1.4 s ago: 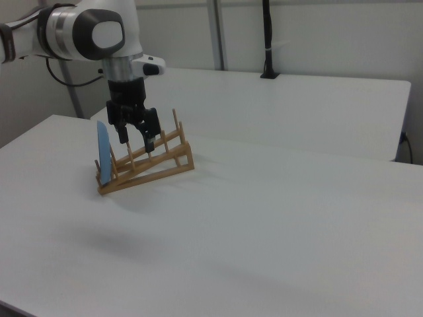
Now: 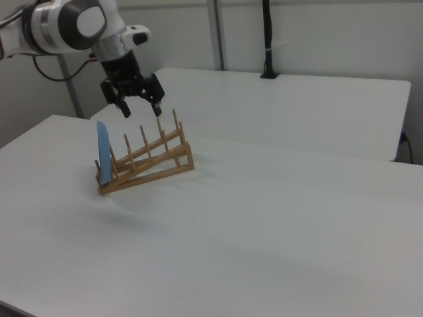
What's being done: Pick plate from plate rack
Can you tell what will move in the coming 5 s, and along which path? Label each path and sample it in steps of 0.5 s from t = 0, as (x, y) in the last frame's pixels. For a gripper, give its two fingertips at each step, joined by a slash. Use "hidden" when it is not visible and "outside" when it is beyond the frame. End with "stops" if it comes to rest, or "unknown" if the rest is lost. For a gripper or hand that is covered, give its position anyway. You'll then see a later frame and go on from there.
blue plate: (104, 153) (104, 153) (104, 153) (103, 150) (100, 140) (104, 132) (111, 127) (129, 156) (153, 204) (167, 231) (172, 235)
black robot gripper: (128, 117)/(159, 116) (116, 123)/(139, 120) (104, 130)/(120, 125) (95, 132)/(105, 127) (96, 120)/(103, 119) (107, 115)/(112, 115) (125, 114)/(129, 115) (150, 147)/(154, 150) (178, 200)/(182, 205) (192, 226)/(205, 233) (191, 224)/(222, 232)

